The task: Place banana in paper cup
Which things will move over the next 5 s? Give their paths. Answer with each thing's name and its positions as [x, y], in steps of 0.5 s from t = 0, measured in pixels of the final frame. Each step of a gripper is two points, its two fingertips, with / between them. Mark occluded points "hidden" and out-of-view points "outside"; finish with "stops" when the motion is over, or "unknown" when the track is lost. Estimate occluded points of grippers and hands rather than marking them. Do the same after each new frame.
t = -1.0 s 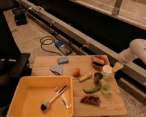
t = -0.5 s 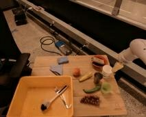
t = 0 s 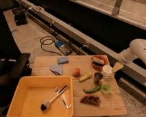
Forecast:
yellow banana: [86, 77] [86, 77] [86, 77] [86, 77] [86, 77] [86, 77] [86, 77] [86, 77] [86, 77] [86, 74] [87, 70]
robot's right gripper: [113, 70]/[116, 57] [113, 70]/[116, 57] [106, 70]/[106, 56] [91, 73]/[89, 59] [91, 73]/[88, 59] [87, 77]/[85, 63] [86, 78]/[84, 65] [86, 79]/[84, 66] [87, 81]/[85, 69] [86, 79]/[85, 73] [86, 74]/[86, 73]

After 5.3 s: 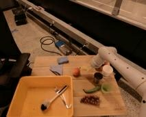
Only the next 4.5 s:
yellow banana: [87, 69] [95, 63] [100, 59] [103, 59] [104, 63] [106, 65] [106, 66] [106, 67] [106, 68] [107, 69]
robot's right gripper: [88, 69]/[88, 68] [96, 63]/[96, 63] [101, 58]/[101, 57] [103, 57]/[103, 57] [104, 63]/[104, 62] [106, 63]/[107, 63] [104, 66]/[108, 61] [103, 68]/[111, 60] [104, 68]/[112, 59] [107, 65]/[116, 56]

